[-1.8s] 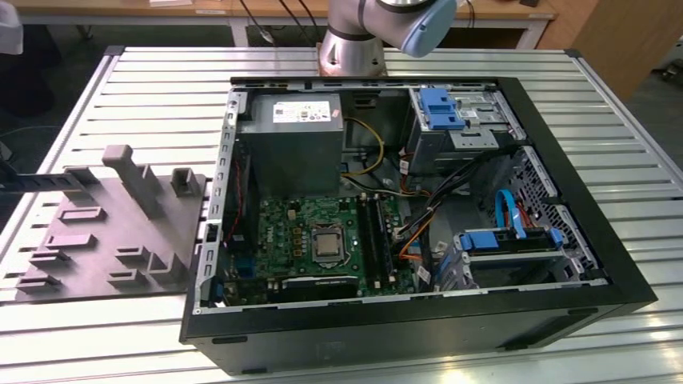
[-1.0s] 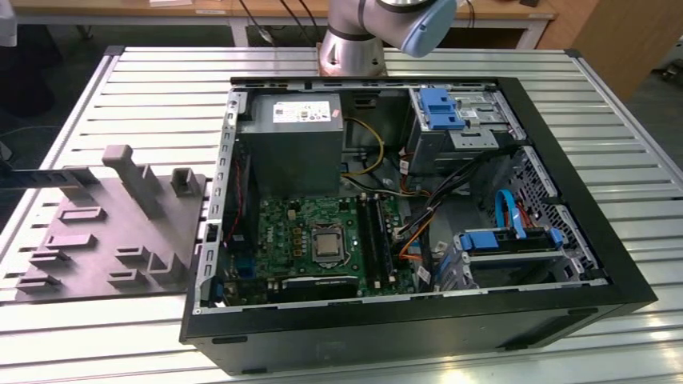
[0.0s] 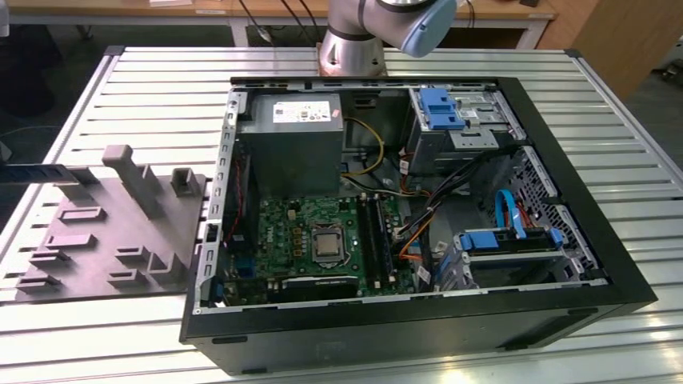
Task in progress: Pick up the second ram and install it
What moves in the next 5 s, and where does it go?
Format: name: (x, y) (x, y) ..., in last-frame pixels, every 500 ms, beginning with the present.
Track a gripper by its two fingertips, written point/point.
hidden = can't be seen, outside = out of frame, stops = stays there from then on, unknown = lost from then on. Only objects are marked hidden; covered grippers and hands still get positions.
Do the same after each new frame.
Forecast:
blue RAM stick: (0, 174) (0, 171) (0, 169) (0, 166) (0, 165) (0, 165) (0, 164) (0, 162) (0, 162) (2, 162) (10, 162)
gripper: outside outside outside outside outside outside outside outside outside (1, 159)/(0, 160) (10, 159)/(10, 160)

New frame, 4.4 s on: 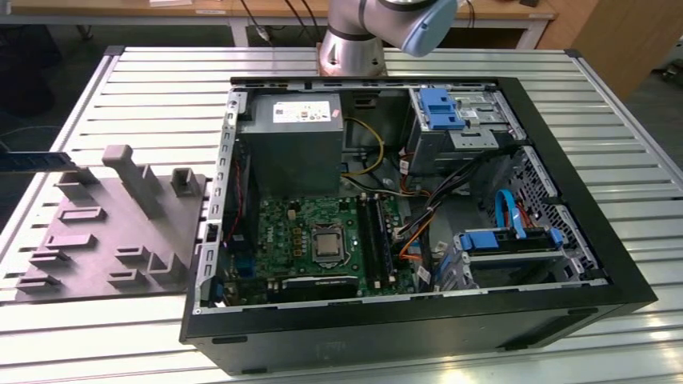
blue RAM stick: (0, 162) (8, 162) (16, 162) (23, 161) (31, 161) (40, 161) (48, 161) (56, 160) (65, 160) (76, 160) (89, 159)
gripper: outside (9, 159)/(8, 160) (17, 158)/(16, 160) (24, 158)/(23, 159) (31, 158)/(31, 159) (40, 158)/(39, 159) (50, 157)/(49, 159) (61, 157)/(60, 158) (71, 157)/(71, 158) (82, 156)/(82, 158) (94, 156)/(94, 157)

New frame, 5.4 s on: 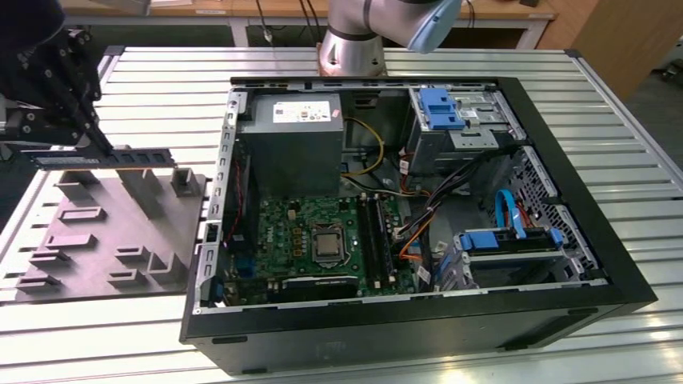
blue RAM stick: (99, 159) (115, 158) (131, 158) (146, 157) (161, 157) (173, 157) (187, 156) (200, 156) (214, 155) (228, 155) (246, 155)
gripper: (106, 156)/(105, 157) (121, 155)/(120, 156) (137, 155)/(137, 156) (152, 154)/(151, 156) (164, 154)/(164, 155) (177, 154)/(177, 155) (190, 153)/(190, 154) (203, 153)/(203, 154) (216, 152)/(216, 154) (232, 152)/(231, 153) (248, 152)/(248, 153)

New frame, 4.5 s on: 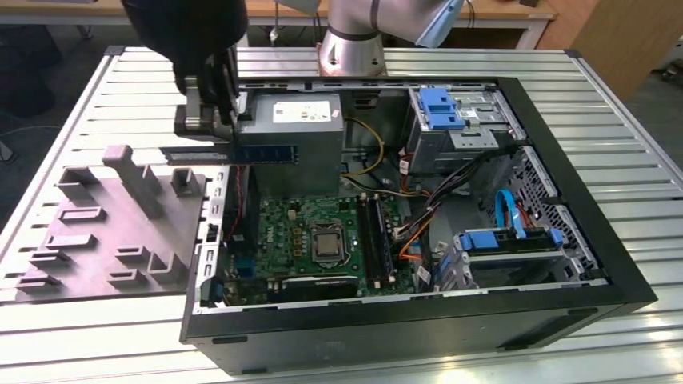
blue RAM stick: (228, 155) (246, 155) (264, 154) (285, 154) (306, 153) (322, 153) (336, 153) (337, 156) (338, 159) (339, 163) (340, 166)
gripper: (232, 152)/(231, 153) (248, 152)/(248, 153) (268, 151)/(267, 152) (289, 150)/(289, 151) (309, 150)/(309, 151) (326, 149)/(326, 150) (338, 150)/(338, 151) (343, 154)/(343, 155) (343, 155)/(343, 156) (343, 158)/(343, 159) (343, 164)/(343, 165)

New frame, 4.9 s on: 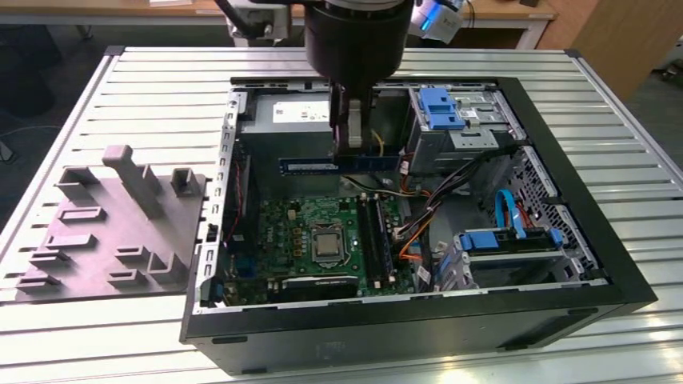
blue RAM stick: (339, 165) (340, 168) (341, 171) (342, 173) (343, 176) stops
gripper: (343, 163)/(343, 164) (343, 166)/(343, 167) (346, 168)/(346, 169) (347, 171)/(347, 172) (346, 172)/(347, 173) stops

